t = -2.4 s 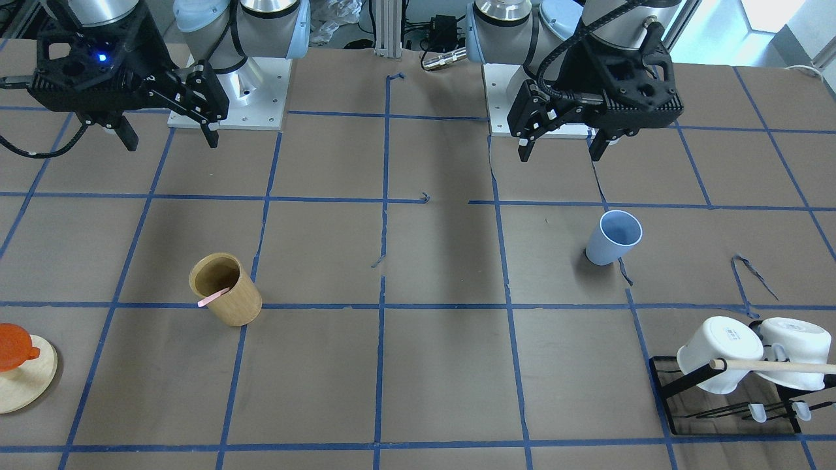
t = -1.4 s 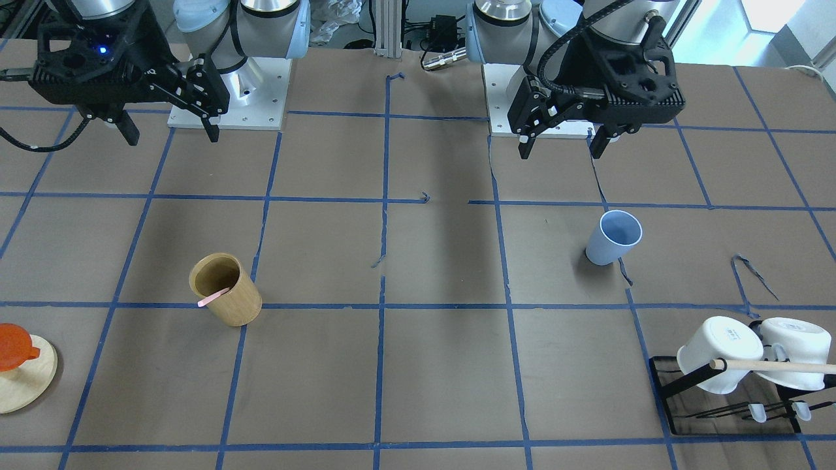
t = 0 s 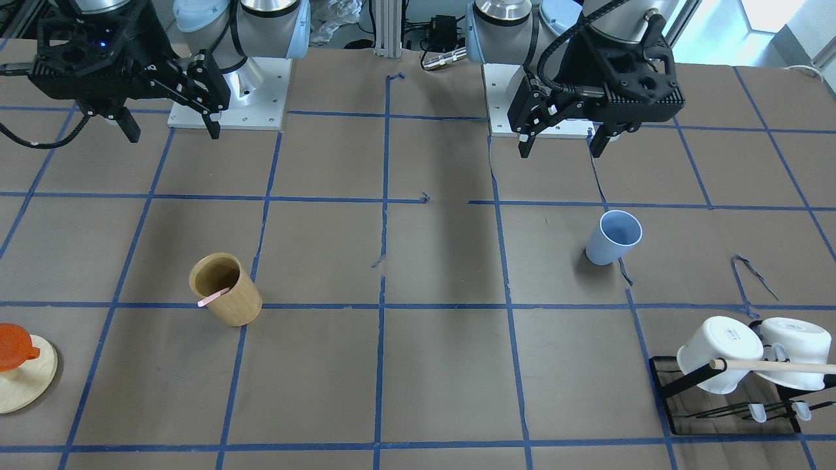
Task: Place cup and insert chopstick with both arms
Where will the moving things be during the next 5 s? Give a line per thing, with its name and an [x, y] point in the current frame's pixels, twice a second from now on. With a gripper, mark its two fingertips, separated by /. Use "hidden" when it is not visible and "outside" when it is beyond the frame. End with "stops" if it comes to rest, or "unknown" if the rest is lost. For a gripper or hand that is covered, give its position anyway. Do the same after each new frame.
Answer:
light blue cup: [613, 238] [613, 238] [613, 238] [613, 238] [612, 238] [611, 239] [609, 240] [552, 254] [488, 270] [441, 286] [416, 302]
robot's left gripper: [590, 153]/[525, 154] [590, 153]/[525, 154] [588, 160]/[526, 161] [599, 210]/[547, 209] [616, 222]/[569, 222] [602, 222]/[568, 222] [591, 228]/[589, 228] [582, 238]/[580, 239] [491, 250]/[489, 251] [409, 287]/[407, 288] [374, 313]/[371, 314]
robot's right gripper: [215, 137]/[141, 139] [216, 137]/[142, 140] [216, 137]/[143, 140] [215, 139]/[141, 141] [208, 188]/[131, 192] [225, 251]/[157, 255] [234, 281]/[171, 285] [242, 285]/[182, 290] [241, 289]/[189, 293] [237, 293]/[193, 297] [233, 298]/[194, 301]

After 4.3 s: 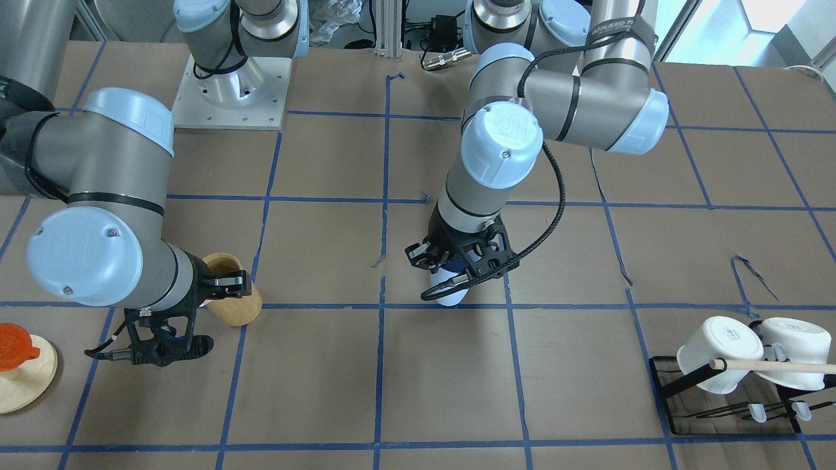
light blue cup: [451, 279] [426, 295] [401, 311] [376, 327] stops
pink chopstick: [217, 295] [217, 295] [217, 295] [217, 295] [206, 280] [195, 265] [248, 263] [320, 275] [360, 286] [366, 295] [367, 314]
robot's left gripper: [435, 268]/[433, 269] [385, 308]/[382, 309] [368, 314]/[364, 315] [397, 313]/[355, 325] [466, 268]/[405, 274] [509, 188]/[447, 186] [576, 179]/[511, 177] [588, 180]/[522, 176] stops
robot's right gripper: [238, 291]/[194, 295] [235, 297]/[193, 301] [226, 298]/[202, 300] [215, 294]/[208, 295] [207, 284]/[200, 285] [187, 256]/[179, 256] [243, 248]/[236, 249] [331, 265]/[324, 266] [362, 277]/[356, 278] [365, 282]/[359, 283] [370, 302]/[364, 303]

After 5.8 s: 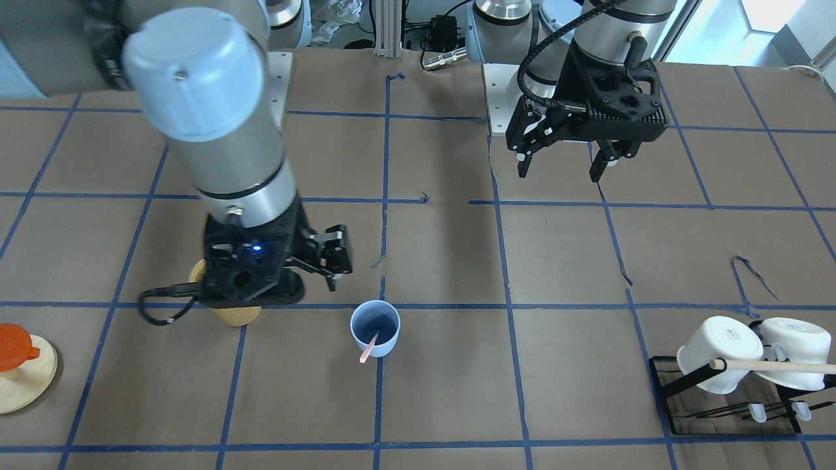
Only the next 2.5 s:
robot's right gripper: [332, 284]/[269, 289] [252, 222]/[189, 229] [255, 188]/[193, 198] [257, 179]/[189, 192] stops

